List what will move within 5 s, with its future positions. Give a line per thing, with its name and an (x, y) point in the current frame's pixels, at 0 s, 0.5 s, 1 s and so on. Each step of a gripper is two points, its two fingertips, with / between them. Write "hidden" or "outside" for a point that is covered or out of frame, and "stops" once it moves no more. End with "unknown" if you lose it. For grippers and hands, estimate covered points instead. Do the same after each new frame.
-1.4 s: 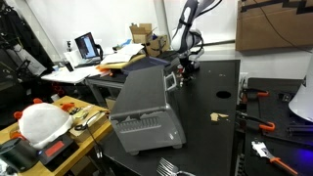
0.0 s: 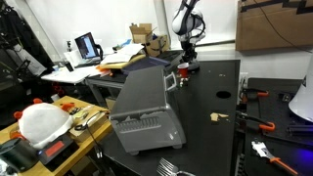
gripper: (191, 64)/(190, 65) (188, 63)/(187, 63) (186, 62)/(185, 63) (185, 63)/(183, 64) (188, 55)/(184, 58) (191, 54)/(186, 57) (191, 50)/(188, 53) (190, 51)/(188, 54) (190, 51)/(188, 55) (188, 49)/(185, 52) (188, 43)/(185, 45)

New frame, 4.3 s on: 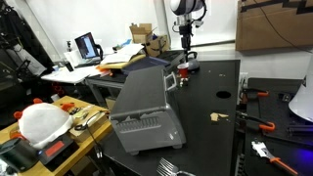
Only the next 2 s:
gripper: (189, 51)/(186, 54) (188, 45)/(185, 48) (190, 38)/(188, 40) (189, 35)/(188, 36) (188, 33)/(187, 35)

